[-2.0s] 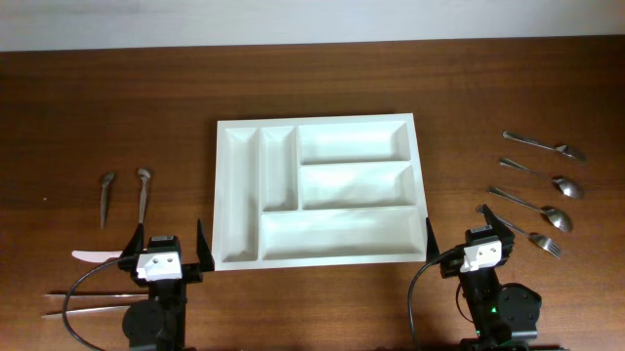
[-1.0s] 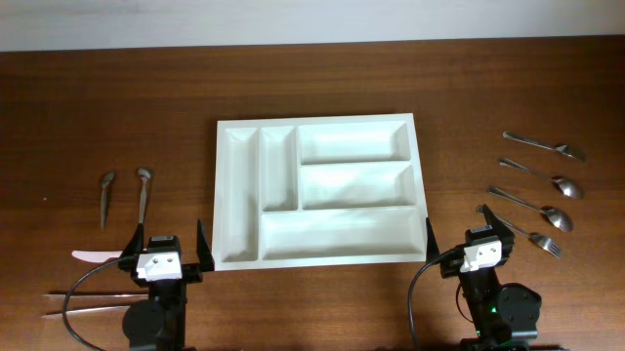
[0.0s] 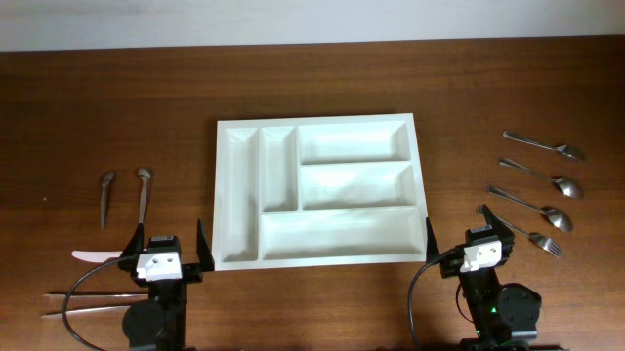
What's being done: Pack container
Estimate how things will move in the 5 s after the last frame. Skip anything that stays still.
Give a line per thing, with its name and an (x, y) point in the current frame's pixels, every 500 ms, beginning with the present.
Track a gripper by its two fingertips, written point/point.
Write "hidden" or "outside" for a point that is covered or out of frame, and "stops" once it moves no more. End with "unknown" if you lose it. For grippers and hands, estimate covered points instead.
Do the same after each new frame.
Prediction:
robot's right gripper: (429, 219)/(482, 207) (432, 215)/(484, 206) (477, 203)/(539, 207) (484, 149)/(544, 162) (559, 168)/(575, 222) (545, 189)/(544, 235) (538, 205)/(538, 247) (538, 193)/(543, 238) (529, 211)/(527, 253) (521, 225)/(513, 265) (524, 214)/(516, 255)

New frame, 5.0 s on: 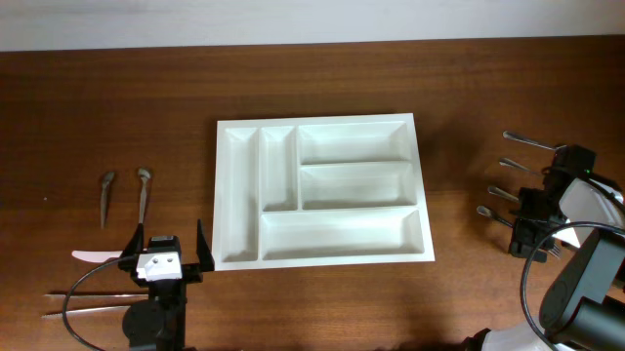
metal fork: (520, 231) (520, 231) (520, 231) (520, 231) (520, 231) (520, 231) (523, 213) (498, 180) (423, 171) (385, 182) (373, 191)
robot's right gripper: (524, 214)/(516, 255) (524, 215)/(513, 255) (527, 219)/(514, 257) (524, 220)/(514, 259) (524, 219)/(514, 254) (519, 232)/(519, 236) (529, 223)/(529, 223) (484, 170)/(484, 171) (409, 168)/(409, 168) (379, 180)/(380, 182) (377, 181)/(379, 188)

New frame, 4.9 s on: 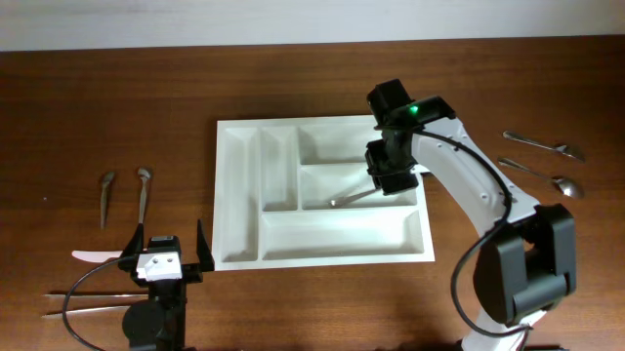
metal fork: (376, 190) (359, 196) stops
robot's right gripper: (378, 182)/(379, 186) (379, 173)/(383, 188) (480, 133)/(488, 177) (565, 160)/(564, 205) (558, 181)/(557, 221) (544, 181)/(540, 219) (528, 192)/(521, 228) (529, 187)/(523, 225) (528, 188)/(525, 226) (528, 194)/(524, 229) (528, 195)/(523, 232)

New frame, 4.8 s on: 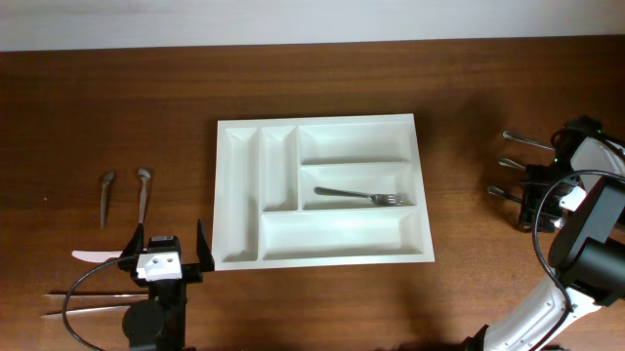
large metal spoon: (532, 208) (532, 208) (532, 208) (532, 208) (532, 208) (532, 208) (533, 188) (485, 148) (404, 135) (415, 148) (455, 153)
robot's right gripper: (528, 194)/(523, 231) (529, 195)/(524, 232) (533, 189)/(529, 227) (532, 190)/(528, 229) (532, 196)/(529, 223) (528, 211)/(528, 212) (536, 186)/(536, 186) (465, 132)/(465, 133) (395, 134)/(396, 137) (380, 134)/(382, 144) (400, 133)/(405, 151)

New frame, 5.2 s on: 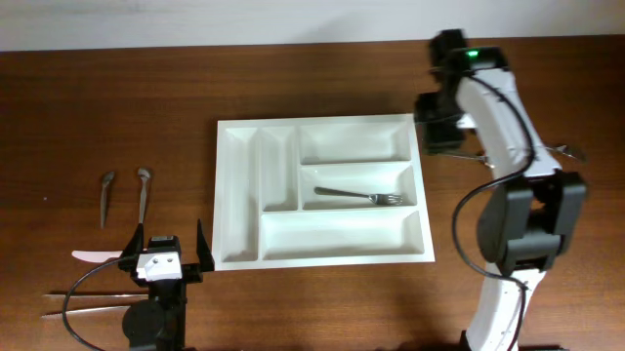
large metal spoon: (468, 157) (468, 157) (468, 157) (468, 157) (468, 157) (468, 157) (468, 157) (469, 154) (447, 128) (406, 107) (371, 130)
robot's right gripper: (432, 125)/(437, 153) (472, 113)/(475, 152) (464, 118)/(467, 157) (463, 124)/(467, 162) (465, 132)/(469, 169) (461, 134)/(465, 171) (458, 144)/(462, 175) (461, 157)/(461, 157) (470, 102)/(470, 102) (392, 109)/(392, 110) (366, 132)/(366, 135)

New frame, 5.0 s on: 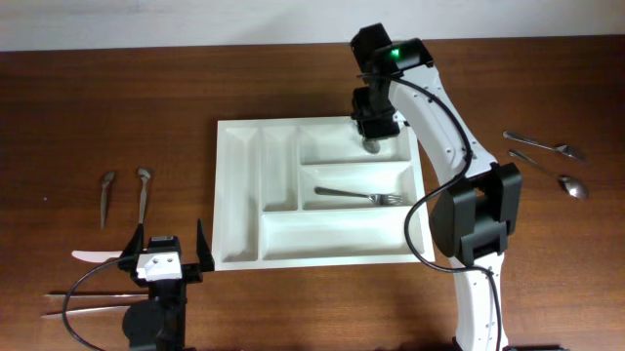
large metal spoon: (371, 130) (361, 156) stops
large metal spoon: (550, 174) (550, 174) (550, 174) (550, 174) (550, 174) (550, 174) (550, 174) (550, 174) (547, 179) (533, 159) (512, 121)
robot's right gripper: (366, 132)/(366, 135) (368, 118)/(378, 152) (486, 113)/(487, 152) (558, 150)/(554, 188) (561, 150)/(556, 188) (561, 150)/(556, 188) (554, 157)/(550, 194) (549, 162)/(546, 198) (548, 170)/(546, 191) (540, 181)/(540, 181) (520, 133)/(520, 133)

